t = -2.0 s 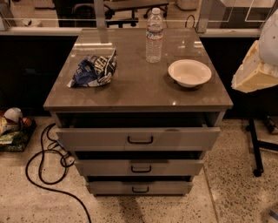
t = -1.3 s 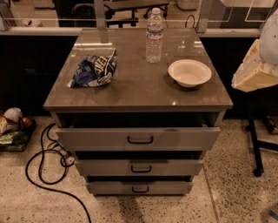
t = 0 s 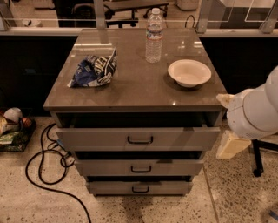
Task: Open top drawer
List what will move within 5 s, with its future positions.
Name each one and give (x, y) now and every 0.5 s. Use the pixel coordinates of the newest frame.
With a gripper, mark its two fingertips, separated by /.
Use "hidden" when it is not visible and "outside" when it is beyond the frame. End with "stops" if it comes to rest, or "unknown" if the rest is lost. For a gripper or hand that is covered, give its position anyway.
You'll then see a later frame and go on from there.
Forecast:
white gripper with yellow fingers: (218, 97)/(218, 157) (214, 92)/(213, 153) (210, 102)/(208, 138) (209, 108)/(208, 132) (209, 114)/(208, 126) (205, 121)/(205, 125) (196, 129)/(196, 134) (188, 132)/(188, 135) (184, 128)/(183, 132) stops

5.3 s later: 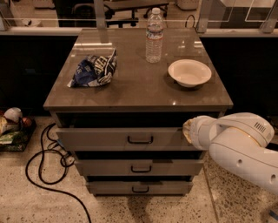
gray drawer with black handle: (139, 132) (139, 132) (139, 132) (139, 132) (139, 132) (139, 132) (139, 132) (139, 132) (139, 133) (139, 134) (139, 138)
white gripper with yellow fingers: (184, 127)/(184, 131) (183, 122)/(184, 136) (183, 118)/(183, 141) (184, 115)/(187, 157) (180, 115)/(185, 155) (176, 116)/(181, 155) (173, 125)/(177, 149) (173, 127)/(176, 145) (173, 128)/(176, 144) (174, 129)/(176, 145) (174, 137)/(176, 152)

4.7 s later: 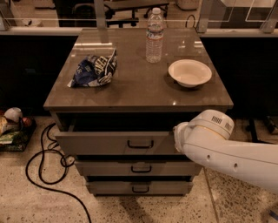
gray drawer with black handle: (139, 134) (139, 140) (139, 145) (138, 150) (138, 155) stops
white gripper with yellow fingers: (174, 130)/(176, 146) (174, 140)/(176, 155) (174, 149)/(176, 164) (173, 158)/(175, 172) (173, 168)/(175, 182) (174, 168)/(175, 182) (174, 168)/(176, 183) (174, 161)/(177, 192) (173, 147)/(180, 208) (174, 137)/(183, 198) (173, 123)/(187, 179)

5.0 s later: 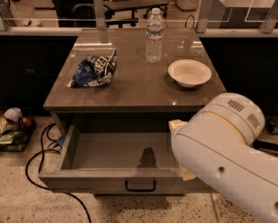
gray drawer with black handle: (138, 155) (138, 155) (138, 155) (138, 155) (138, 155) (138, 155) (138, 155) (138, 155) (138, 159) (138, 165) (138, 171)
white gripper with yellow fingers: (173, 123)/(187, 179) (173, 135)/(180, 164) (176, 147)/(178, 154) (178, 147)/(179, 152) (181, 143)/(182, 147) (186, 138)/(187, 142) (189, 143)/(189, 147) (190, 158)/(191, 161) (194, 170)/(196, 174) (200, 182)/(202, 186) (205, 193)/(208, 197)

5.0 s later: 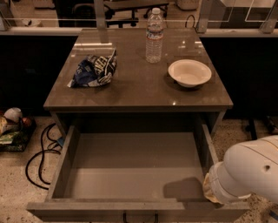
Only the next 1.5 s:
white gripper with yellow fingers: (205, 193)/(208, 197) (206, 196)/(208, 201) (207, 199)/(209, 204) (207, 201)/(210, 206)

